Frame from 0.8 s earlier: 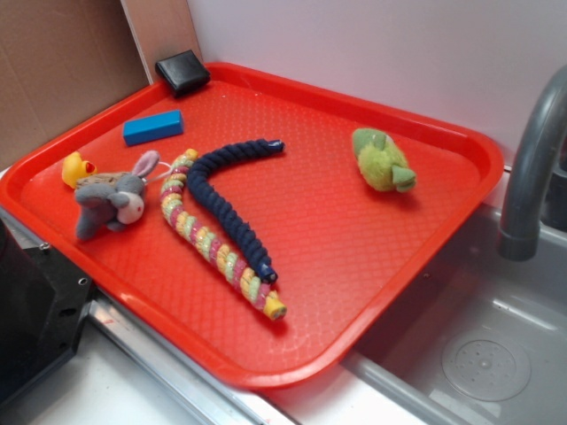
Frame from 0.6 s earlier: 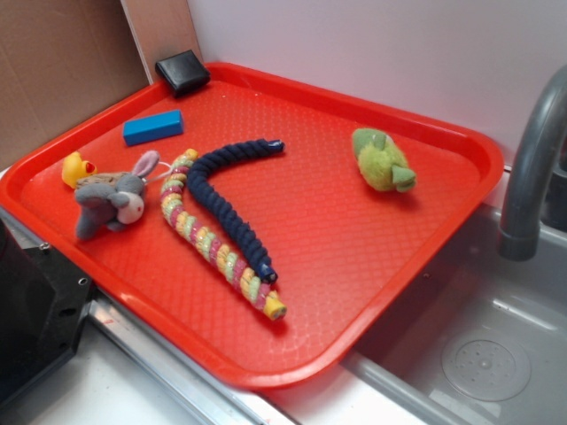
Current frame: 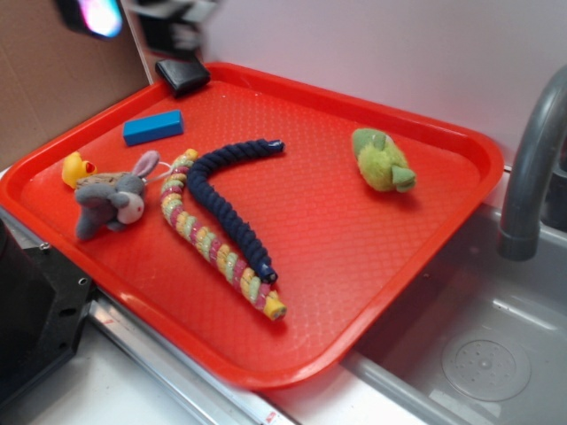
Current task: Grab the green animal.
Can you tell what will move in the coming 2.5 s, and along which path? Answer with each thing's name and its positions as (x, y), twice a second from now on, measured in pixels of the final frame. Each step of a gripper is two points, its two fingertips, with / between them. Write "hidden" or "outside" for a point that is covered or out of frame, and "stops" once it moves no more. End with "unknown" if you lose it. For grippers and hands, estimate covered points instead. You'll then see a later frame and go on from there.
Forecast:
green plush animal: (382, 161) (383, 161) (392, 159) (372, 154) (290, 125) (167, 7)
black robot gripper: (108, 36)/(149, 50) (250, 106)/(306, 107) (321, 135)/(368, 130) (343, 139)/(372, 136) (283, 103)/(299, 106) outside

